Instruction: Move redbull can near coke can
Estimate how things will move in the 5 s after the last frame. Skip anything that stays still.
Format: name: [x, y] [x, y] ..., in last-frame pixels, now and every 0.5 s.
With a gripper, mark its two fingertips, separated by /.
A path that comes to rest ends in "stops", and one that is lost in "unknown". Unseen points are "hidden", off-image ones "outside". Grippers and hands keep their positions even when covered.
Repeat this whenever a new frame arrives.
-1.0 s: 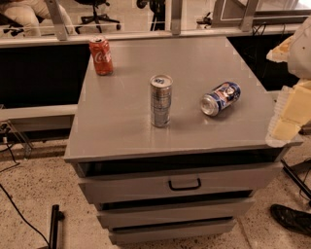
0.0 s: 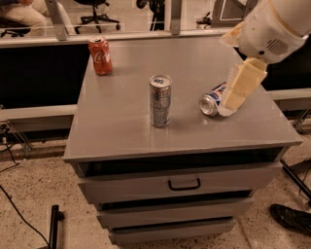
robot gripper: [223, 112]/[221, 40] [205, 108]/[204, 44] [188, 104]/[188, 47] [172, 104]/[172, 50] [162, 111]/[160, 53] [160, 112]/[158, 53] [161, 114]/[159, 55] [161, 112]/[158, 62] [154, 104]/[153, 76] [153, 99]/[152, 79] [151, 98]/[150, 78]

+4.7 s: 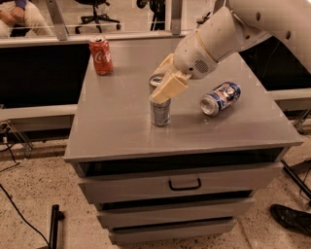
silver Red Bull can: [160, 100] [158, 99] [155, 82] [152, 62] [150, 51] [148, 43] [144, 42] [139, 42] [137, 45] [135, 49] [133, 52]
robot gripper: [152, 99]/[151, 79] [150, 98]/[149, 77] [147, 81]/[146, 60] [143, 61]/[143, 39] [141, 50]/[141, 28] [139, 42]/[139, 20] [135, 41]/[136, 20] [130, 40]/[132, 21] [129, 43]/[131, 24] [128, 47]/[130, 29] [127, 50]/[129, 32]

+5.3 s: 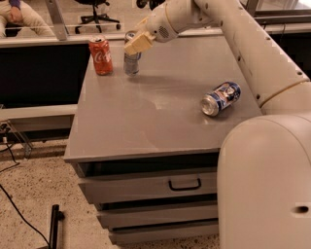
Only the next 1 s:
silver Red Bull can: [132, 53] [130, 56] [128, 59]
robot gripper: [126, 51]/[128, 33] [123, 59]/[133, 29] [121, 67]/[137, 24]

